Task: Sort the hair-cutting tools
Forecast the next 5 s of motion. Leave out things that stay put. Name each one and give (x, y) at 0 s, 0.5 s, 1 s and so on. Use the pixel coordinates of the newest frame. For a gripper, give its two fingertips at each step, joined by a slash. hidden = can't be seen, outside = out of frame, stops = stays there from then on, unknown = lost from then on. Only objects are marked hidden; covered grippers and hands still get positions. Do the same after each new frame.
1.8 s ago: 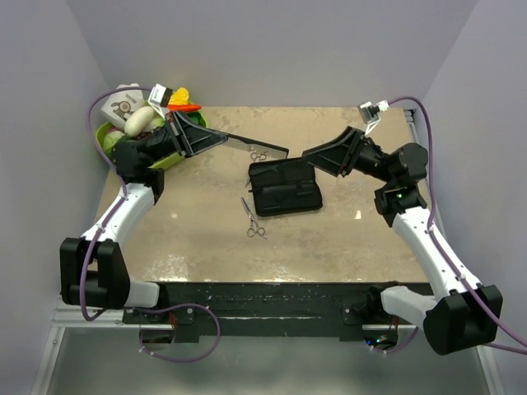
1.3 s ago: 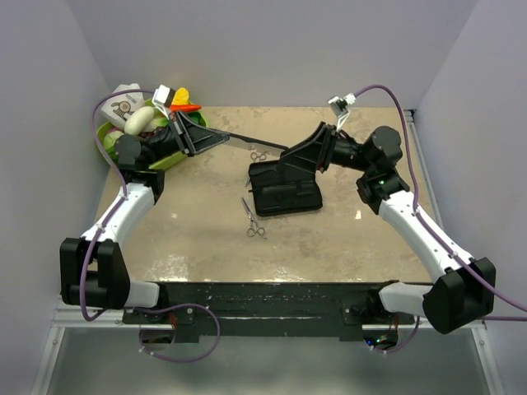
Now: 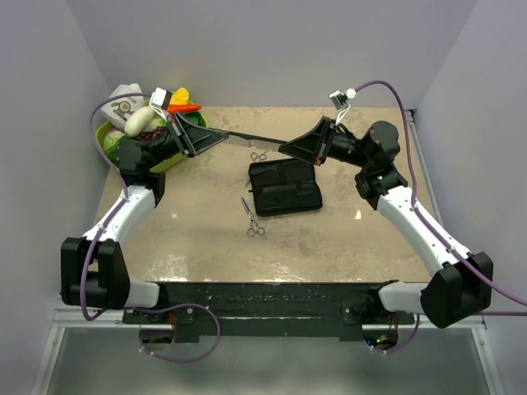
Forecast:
black comb: (254, 142) (254, 141) (253, 140) (269, 139) (290, 138) (307, 151) (311, 161) (310, 168) stops
robot's left gripper: (226, 135)/(226, 135) (225, 135)/(225, 135) (227, 135)/(227, 135) (231, 138)/(227, 135) (225, 132)/(235, 129) (226, 163)/(243, 155) (231, 174)/(251, 165) (227, 167)/(250, 159) (218, 183)/(242, 177) (225, 183)/(250, 179) (227, 182)/(251, 179)
robot's right gripper: (280, 148)/(280, 147) (280, 143)/(281, 142) (277, 141)/(277, 141) (286, 136)/(286, 136) (309, 132)/(309, 132) (325, 152)/(326, 152) (326, 161)/(326, 161) stops

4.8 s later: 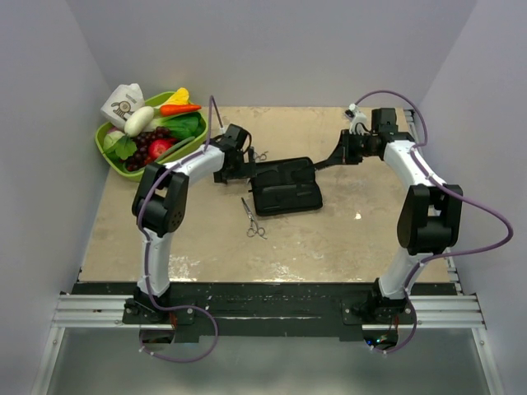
black comb: (310, 168) (310, 168) (310, 168) (310, 168) (310, 169) (309, 168) (310, 169) (311, 172) (310, 176) (307, 180) (302, 179)
robot's right gripper: (328, 162)/(328, 162) (327, 162)/(327, 162) (326, 163)/(327, 163) (326, 163)/(327, 163) (325, 166)/(325, 166) (325, 165)/(325, 165) (328, 164)/(328, 164) (329, 170)/(329, 170) (329, 179)/(329, 179) (321, 187)/(322, 187) (321, 177)/(321, 177)

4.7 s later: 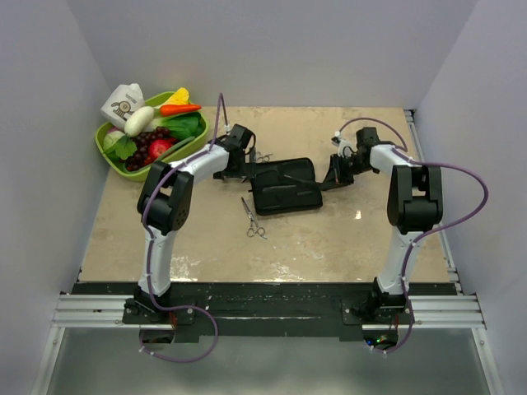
black comb: (306, 181) (300, 177) (293, 175) (286, 174) (288, 172) (291, 170) (292, 170) (293, 170) hidden (293, 170) (293, 170)
open black zip case: (285, 186) (285, 186) (285, 186) (285, 186) (290, 185) (297, 183) stops
robot's left gripper: (225, 179)/(250, 179) (226, 177)/(250, 179) (226, 177)/(250, 178) (226, 177)/(250, 179) (229, 177)/(253, 179) (239, 180)/(263, 183) (236, 183)/(261, 186) (219, 163)/(247, 166) (198, 167)/(226, 167) (196, 173)/(225, 173) (194, 176)/(222, 176)
robot's right gripper: (321, 189)/(321, 189) (320, 173)/(320, 173) (308, 177)/(308, 177) (299, 178)/(300, 178) (302, 175)/(302, 175) (299, 165)/(320, 160) (286, 134)/(311, 125) (267, 161)/(290, 157) (241, 187)/(267, 173) (235, 206)/(260, 195) (242, 220)/(263, 211)

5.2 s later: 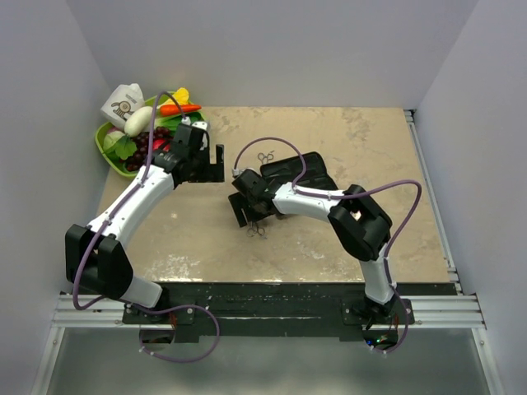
silver scissors with finger rest: (253, 220) (253, 220) (255, 221) (258, 223) (268, 224) (277, 230) stops
robot's left gripper: (194, 177)/(222, 177) (194, 178)/(222, 178) (194, 178)/(222, 178) (193, 180)/(221, 179) (205, 173)/(231, 172) (236, 183)/(256, 178) (239, 185)/(257, 179) (229, 186)/(250, 181) stops
robot's right gripper: (242, 222)/(261, 214) (247, 216)/(257, 212) (249, 213)/(253, 211) (251, 212)/(252, 212) (263, 210)/(264, 210) (279, 204)/(280, 204) (277, 229)/(290, 218) (269, 240)/(283, 228) (269, 237)/(281, 226) (264, 229)/(276, 218) (270, 224)/(279, 216)

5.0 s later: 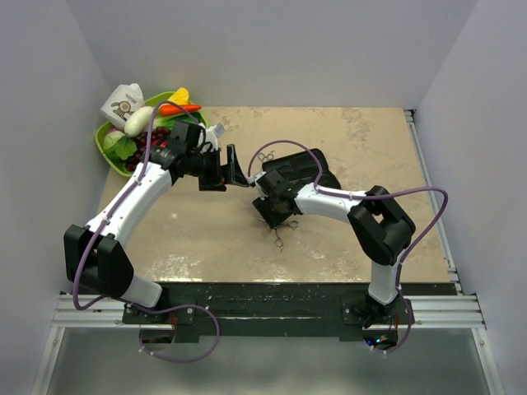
silver scissors with finger rest: (277, 227) (279, 230) (286, 235) (289, 227) (282, 221) (272, 220) (265, 219) stops
robot's left gripper: (226, 189)/(248, 184) (227, 189)/(248, 185) (228, 191)/(249, 186) (235, 193)/(254, 187) (244, 195)/(259, 188) (245, 201)/(257, 194) (243, 208)/(252, 203) (247, 207)/(247, 207) stops
robot's right gripper: (270, 224)/(279, 216) (274, 225)/(276, 223) (281, 231)/(282, 230) (283, 219)/(283, 218) (273, 210)/(274, 210) (261, 212)/(262, 211) (252, 213)/(253, 212) (249, 215)/(250, 214) (247, 219)/(253, 209) (255, 226)/(261, 216) (257, 228)/(263, 218)

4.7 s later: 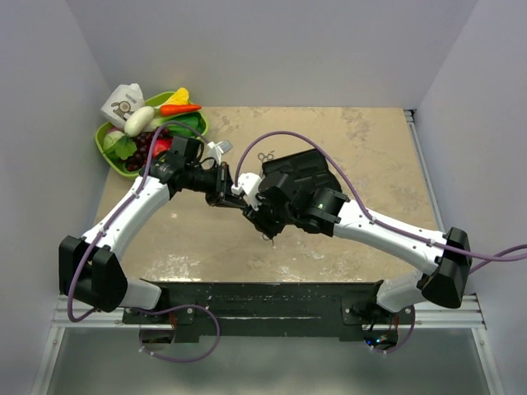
black comb: (295, 167) (295, 167) (295, 167) (295, 167) hidden hidden (295, 167) (297, 171) (300, 185) (300, 195) (301, 196)
open black zip case: (301, 179) (301, 179) (301, 179) (301, 179) (301, 179) (301, 179) (302, 179) (301, 186) (295, 201) (289, 211) (289, 212)
silver scissors with finger rest: (261, 220) (262, 220) (263, 217) (269, 221) (295, 203) (315, 191) (331, 181) (332, 184) (327, 194) (308, 209) (298, 217)
robot's left gripper: (247, 206)/(247, 206) (248, 205)/(248, 205) (250, 200)/(251, 200) (252, 191)/(258, 186) (253, 191)/(263, 188) (266, 195)/(276, 193) (291, 181)/(300, 179) (294, 204)/(303, 203) (275, 217)/(284, 216) (257, 213)/(265, 211) (260, 200)/(269, 199)
robot's right gripper: (257, 228)/(263, 218) (258, 226)/(262, 219) (260, 223)/(263, 217) (264, 228)/(267, 223) (289, 205)/(293, 202) (321, 190)/(326, 189) (338, 178)/(343, 177) (339, 176)/(345, 175) (337, 185)/(342, 185) (312, 210)/(312, 210) (306, 220)/(313, 216)

